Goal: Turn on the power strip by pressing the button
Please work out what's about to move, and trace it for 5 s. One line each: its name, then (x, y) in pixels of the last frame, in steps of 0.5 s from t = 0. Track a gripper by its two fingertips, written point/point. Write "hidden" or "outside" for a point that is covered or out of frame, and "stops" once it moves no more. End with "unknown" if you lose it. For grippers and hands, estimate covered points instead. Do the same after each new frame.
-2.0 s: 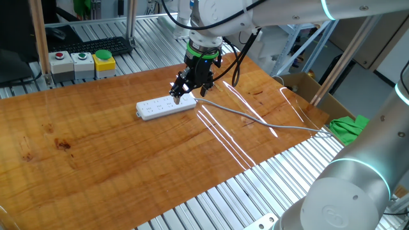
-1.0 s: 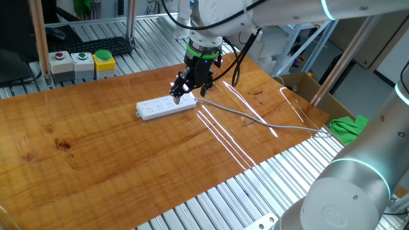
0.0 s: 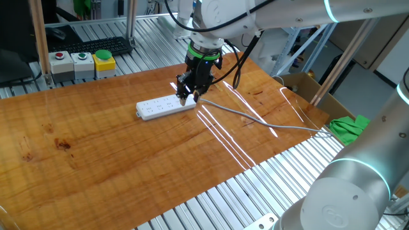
gripper: (181, 105)/(196, 101) (187, 104)/(188, 104) (185, 106)/(185, 106) (183, 103)/(183, 103) (186, 101)/(186, 101) (188, 101)/(188, 101) (188, 98)/(188, 98) (191, 96)/(191, 96) stops

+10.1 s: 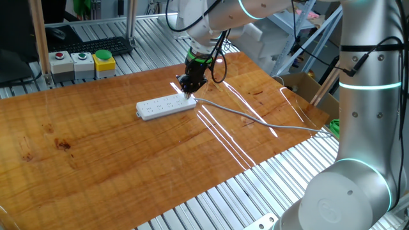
gripper: (186, 98)/(186, 98) (185, 98)/(185, 98) (185, 99)/(185, 99) (184, 98)/(184, 98) (184, 98)/(184, 98) (185, 96)/(187, 96) (184, 97)/(191, 95) (184, 97)/(196, 94) (184, 97)/(196, 93) (181, 96)/(191, 94) (173, 97)/(187, 96)

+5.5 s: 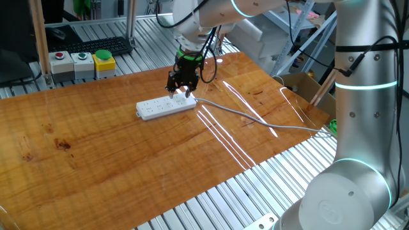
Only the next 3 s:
gripper: (171, 98)/(185, 97) (171, 98)/(185, 97) (170, 99)/(184, 98) (169, 100)/(182, 99) (167, 97)/(181, 96) (171, 94)/(184, 92) (178, 93)/(182, 92)

